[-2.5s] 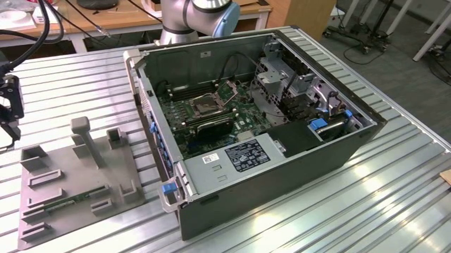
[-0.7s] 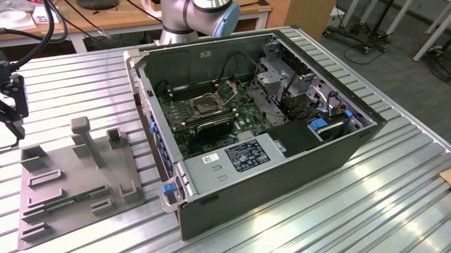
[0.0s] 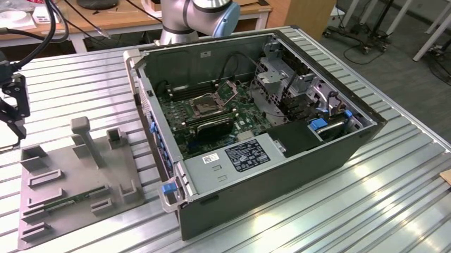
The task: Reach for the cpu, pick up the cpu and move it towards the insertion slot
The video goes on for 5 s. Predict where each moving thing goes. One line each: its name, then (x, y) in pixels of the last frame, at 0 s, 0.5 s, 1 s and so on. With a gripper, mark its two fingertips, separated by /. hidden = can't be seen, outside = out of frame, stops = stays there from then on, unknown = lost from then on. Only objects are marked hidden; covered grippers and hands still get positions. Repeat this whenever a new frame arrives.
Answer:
square silver CPU chip: (4, 139) (4, 139) (5, 138) (7, 138) (9, 138) (10, 137) (12, 137) (14, 137) (16, 136) stops
black two-finger gripper: (0, 147)/(24, 137) (0, 147)/(25, 137) (0, 146)/(26, 136) (0, 146)/(27, 136) (0, 146)/(29, 136) (0, 145)/(31, 135) (0, 145)/(33, 135) (0, 144)/(34, 135) stops

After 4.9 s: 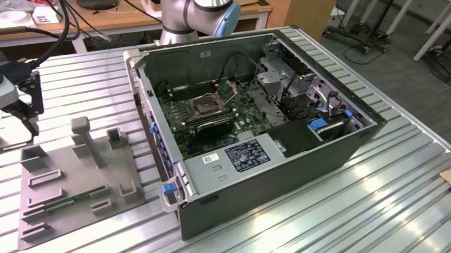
square silver CPU chip: (17, 136) (20, 135) (22, 135) (23, 135) (24, 135) (26, 134) (28, 133) stops
black two-finger gripper: (0, 144)/(37, 134) (1, 143)/(40, 133) (3, 143)/(42, 133) (4, 143)/(43, 133) (5, 142)/(44, 132) (7, 142)/(47, 132) (9, 141)/(49, 131) stops

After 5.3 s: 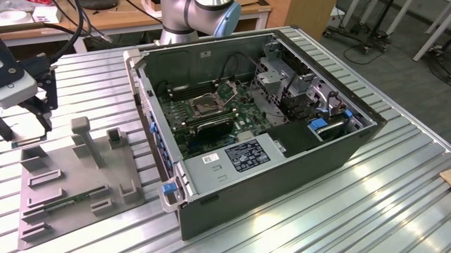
square silver CPU chip: (30, 132) (30, 132) (32, 131) (36, 130) (39, 129) (42, 128) (46, 127) (50, 126) (53, 125) stops
black two-finger gripper: (11, 140)/(50, 130) (11, 139)/(51, 130) (14, 139)/(53, 129) (18, 138)/(56, 128) (21, 136)/(60, 127) (25, 135)/(63, 126) (29, 135)/(66, 125) (32, 134)/(70, 124) (36, 133)/(73, 124) stops

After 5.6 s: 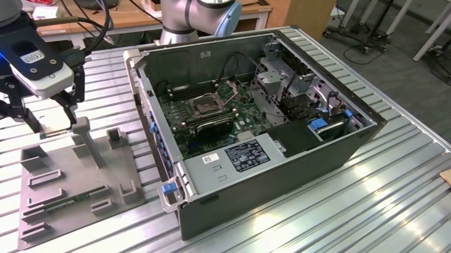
square silver CPU chip: (55, 124) (58, 123) (62, 122) (66, 121) (69, 120) (73, 119) (75, 118) (75, 117) (75, 116) (75, 116) (79, 114)
black two-finger gripper: (37, 131)/(74, 122) (41, 131)/(78, 121) (45, 130)/(81, 121) (49, 129)/(85, 120) (53, 128)/(88, 119) (57, 127)/(92, 118) (58, 126)/(93, 117) (58, 125)/(93, 116) (58, 124)/(93, 116) (58, 123)/(94, 115) (62, 122)/(97, 113)

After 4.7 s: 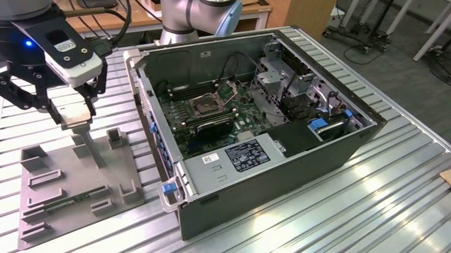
square silver CPU chip: (75, 115) (81, 113) (89, 112) (98, 110) (106, 108) (115, 106) (124, 104) (132, 102) (141, 100) (149, 99) (156, 97)
black two-finger gripper: (58, 123)/(94, 115) (65, 121)/(100, 113) (73, 119)/(107, 111) (82, 118)/(115, 109) (91, 115)/(123, 108) (100, 113)/(132, 106) (109, 111)/(140, 104) (118, 109)/(148, 102) (127, 107)/(156, 100) (135, 105)/(164, 98) (143, 103)/(171, 96)

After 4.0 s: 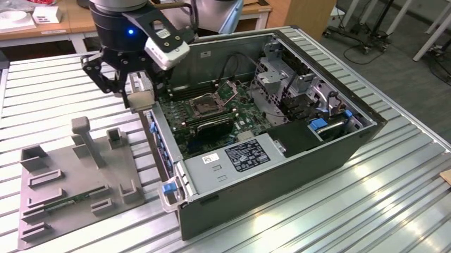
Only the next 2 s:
square silver CPU chip: (141, 100) (149, 99) (156, 97) (164, 95) (170, 93)
black two-finger gripper: (127, 107)/(156, 100) (135, 105)/(164, 98) (143, 103)/(171, 96) (151, 101)/(178, 94) (157, 100)/(184, 93)

